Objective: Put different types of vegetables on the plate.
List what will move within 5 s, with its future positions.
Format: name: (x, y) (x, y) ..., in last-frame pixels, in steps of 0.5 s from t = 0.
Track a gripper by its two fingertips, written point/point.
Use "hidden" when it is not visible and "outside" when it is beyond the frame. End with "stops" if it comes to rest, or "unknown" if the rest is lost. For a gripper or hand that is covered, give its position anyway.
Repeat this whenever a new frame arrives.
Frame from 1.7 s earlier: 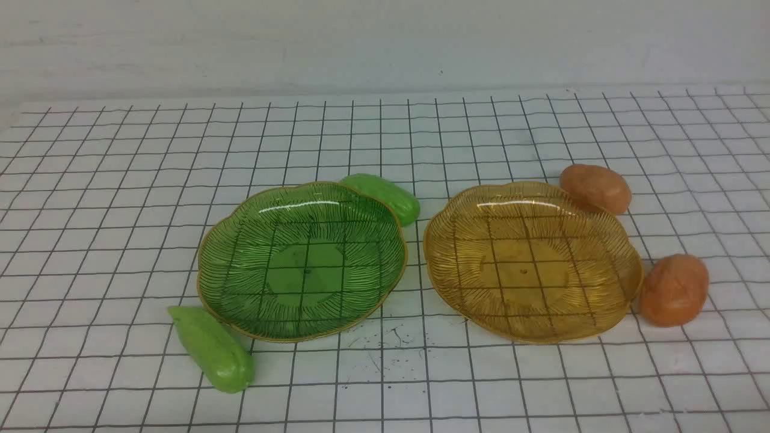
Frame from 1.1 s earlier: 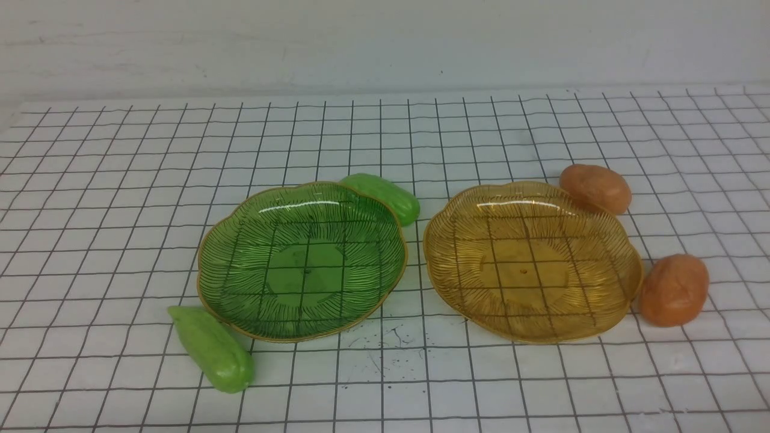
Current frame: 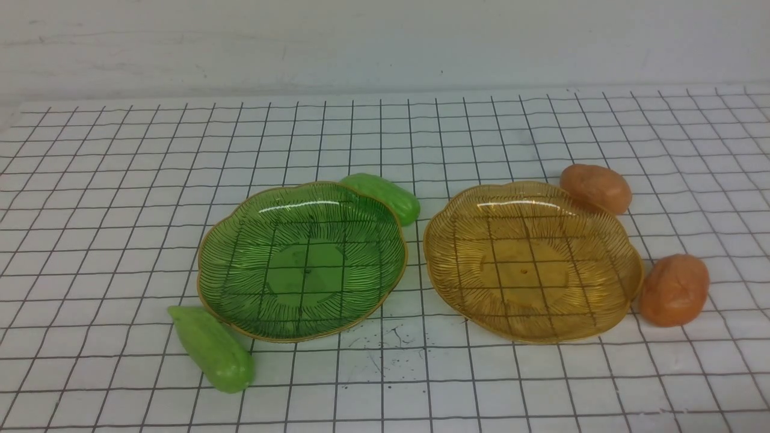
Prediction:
green cucumber with pointed tip: (213, 348) (213, 348) (213, 348) (213, 348) (214, 348) (203, 355) (207, 301) (227, 205) (263, 223) (319, 250) (325, 273)
brown potato: (674, 290) (674, 290) (674, 290) (674, 290) (674, 290) (674, 290) (674, 290) (674, 290) (674, 290) (674, 290) (691, 291)
robot's left gripper: outside (155, 336)/(155, 336) (188, 348)/(195, 346) (181, 360)/(239, 336) (185, 373)/(240, 353) (198, 379)/(237, 364) (156, 378)/(194, 370) (215, 236)/(246, 241) (240, 253)/(282, 264) (257, 244)/(282, 252) (249, 217)/(249, 217)
robot's right gripper: outside outside outside outside outside outside outside outside outside (671, 254)/(724, 280) (669, 276)/(710, 292)

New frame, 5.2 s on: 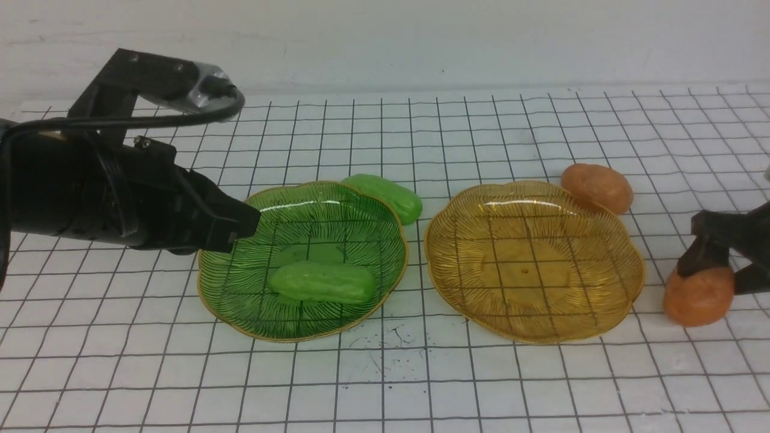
brown potato: (699, 291) (588, 229) (563, 251) (564, 251) (565, 250) (574, 248) (562, 250) (568, 248) (565, 251) (564, 250) (570, 243)
brown potato: (596, 190) (596, 190) (596, 190) (599, 190) (602, 190) (606, 171) (583, 133) (550, 232) (544, 243) (510, 277) (469, 274)
robot's left gripper: (249, 224)/(249, 224) (252, 223)/(252, 223) (254, 229)/(254, 229) (257, 249)/(257, 249) (258, 260)/(258, 260) (259, 272)/(259, 272) (272, 204)/(272, 204) (333, 165)/(334, 165) (359, 161)/(395, 159) (363, 167)/(406, 162) (352, 170)/(392, 159)
robot's right gripper: (684, 271)/(727, 288) (573, 206)/(611, 214) (552, 220)/(604, 220) (589, 131)/(638, 128) (573, 182)/(616, 179) (590, 154)/(630, 156) (523, 134)/(566, 133) (510, 233)/(552, 229) (507, 232)/(550, 229) stops

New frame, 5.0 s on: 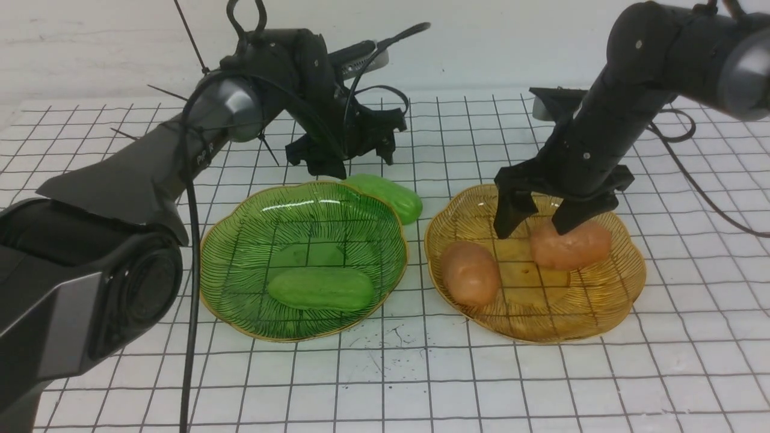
green cucumber: (384, 198) (389, 197) (397, 201) (398, 202) (402, 203) (401, 205) (404, 182) (362, 176) (288, 193) (247, 250) (244, 262)
robot's left gripper: (352, 170)/(392, 159) (362, 177)/(400, 163) (378, 158)/(416, 147) (374, 175)/(412, 166) (375, 183)/(412, 174) (386, 180)/(408, 174) (390, 176)/(412, 170) (362, 100)/(388, 101) (276, 137)/(303, 143) (254, 194)/(291, 204) (232, 163)/(238, 164)
robot's right gripper: (502, 232)/(553, 230) (503, 233)/(551, 229) (504, 233)/(550, 229) (504, 233)/(550, 229) (504, 233)/(549, 229) (504, 233)/(549, 229) (500, 233)/(545, 229) (500, 202)/(543, 200) (631, 100)/(634, 100) outside outside

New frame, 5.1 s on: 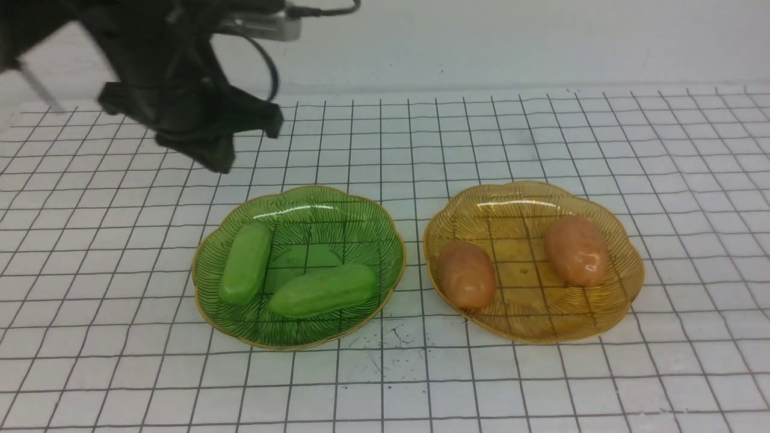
robot's left gripper: (213, 164)/(214, 164) (76, 273)/(76, 273) outside outside outside outside stops

